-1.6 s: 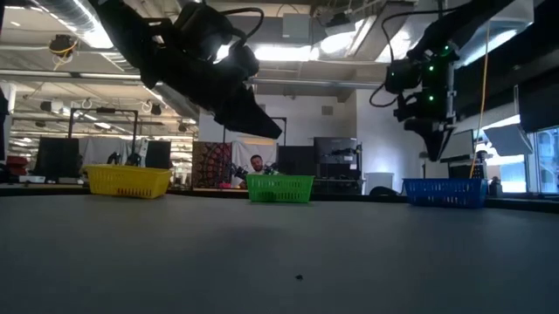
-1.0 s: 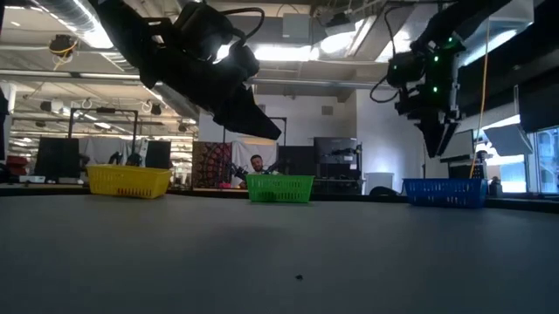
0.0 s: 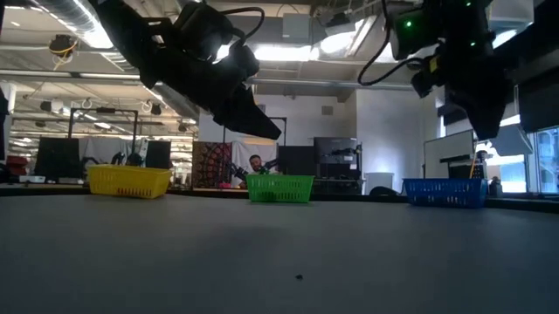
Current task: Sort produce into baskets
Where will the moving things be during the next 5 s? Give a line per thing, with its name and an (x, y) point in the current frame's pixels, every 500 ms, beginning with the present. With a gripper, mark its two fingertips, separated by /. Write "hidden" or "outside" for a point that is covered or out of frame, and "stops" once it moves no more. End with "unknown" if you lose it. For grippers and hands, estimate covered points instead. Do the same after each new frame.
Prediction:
robot's right gripper: (493, 136)/(486, 138) (546, 128)/(532, 132) outside outside outside outside outside outside outside outside outside

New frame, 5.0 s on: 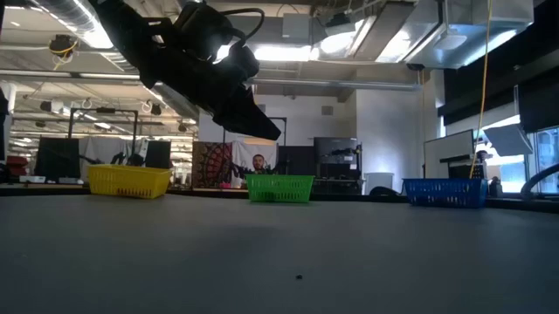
red chili pepper: hidden hidden hidden (529, 210) (440, 199) (353, 170) (335, 180) (335, 205) (332, 206) stops
robot's left gripper: (278, 136)/(279, 134) (278, 136)/(279, 134) (278, 136)/(279, 134) (279, 134)/(280, 131) (283, 128)/(285, 124) (283, 126)/(286, 123) (280, 131)/(283, 128) (280, 131)/(282, 129) (280, 131)/(282, 129) (282, 139)/(284, 138) (306, 177)/(307, 177)
robot's right gripper: outside outside outside outside (420, 202)/(417, 200) (339, 159)/(339, 160) (309, 178)/(310, 178) (311, 196)/(314, 195) (339, 195)/(337, 193) (341, 210)/(341, 208) (339, 207)/(339, 207)

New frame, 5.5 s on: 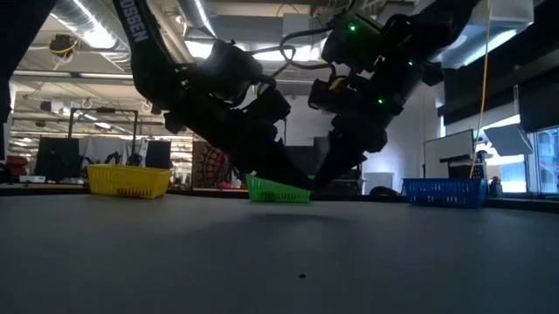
red chili pepper: (308, 181) (307, 181) (269, 151) (217, 136) (159, 148) (136, 183) (133, 191) stops
robot's left gripper: (310, 185)/(312, 185) (311, 183)/(311, 183) (281, 165)/(281, 165) (216, 124)/(218, 124) (157, 150)/(159, 151) (140, 159)/(146, 162) (187, 136)/(194, 136) (234, 100)/(239, 95) (243, 84)/(246, 80) (246, 87)/(250, 82) (251, 98)/(255, 93)
robot's right gripper: (317, 185)/(317, 184) (316, 184)/(318, 184) (375, 155)/(373, 159) (405, 179)/(403, 178) (403, 193)/(403, 190) (396, 191)/(397, 190) (399, 192)/(399, 191) outside/(537, 169) outside outside outside

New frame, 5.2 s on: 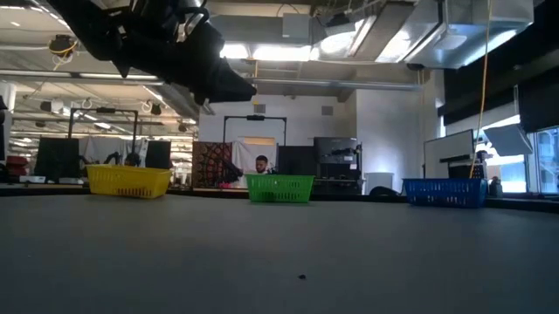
small green produce: hidden hidden hidden (493, 166) (332, 150) (297, 160) (289, 194) stops
robot's left gripper: (251, 97)/(255, 92) (252, 96)/(256, 91) (252, 96)/(255, 91) (250, 102)/(253, 98) (249, 103)/(253, 99) (250, 109)/(253, 106) stops
robot's right gripper: outside outside outside (487, 158)/(486, 158) (333, 142)/(334, 142) (297, 154)/(298, 154) (295, 152)/(306, 153) (414, 118)/(409, 136) outside outside outside

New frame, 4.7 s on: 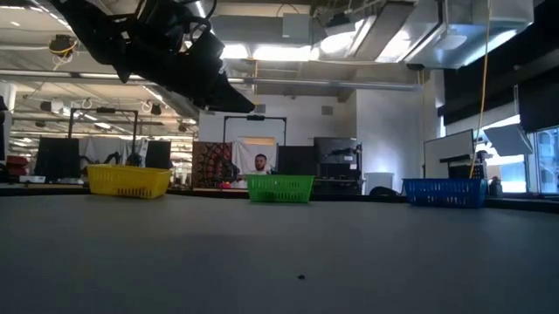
green chili pepper: hidden hidden hidden hidden hidden hidden (458, 187) (366, 159) (323, 133) (293, 99) (282, 86)
robot's left gripper: (250, 110)/(253, 108) (251, 109)/(254, 107) (251, 109)/(254, 107) (251, 109)/(254, 107) (250, 110)/(254, 107) (250, 111)/(254, 107) (245, 119)/(252, 113) (253, 136)/(258, 131) (268, 140)/(273, 133) (283, 126)/(285, 114) (288, 106)/(288, 89)
robot's right gripper: outside outside outside outside outside outside (422, 170)/(420, 172) (357, 156)/(356, 157) (319, 128)/(319, 130) (287, 84)/(288, 87) (279, 72)/(279, 74)

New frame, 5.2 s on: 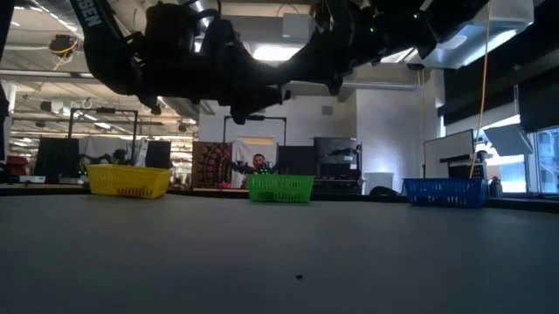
green chili pepper: (282, 86) (281, 86) (254, 105) (206, 120) (167, 153) (152, 180) (146, 188) stops
robot's left gripper: (290, 94)/(289, 78) (290, 84)/(290, 83) (278, 95)/(278, 94) (212, 113)/(213, 112) (171, 148)/(172, 148) (154, 168)/(159, 169) (172, 143)/(178, 144) (212, 111)/(216, 109) (224, 96)/(228, 93) stops
robot's right gripper: (278, 74)/(279, 77) (277, 71)/(278, 74) (299, 51)/(301, 65) (351, 90)/(351, 102) (351, 100)/(352, 111) (353, 100)/(355, 113) (374, 89)/(371, 108) outside outside outside outside

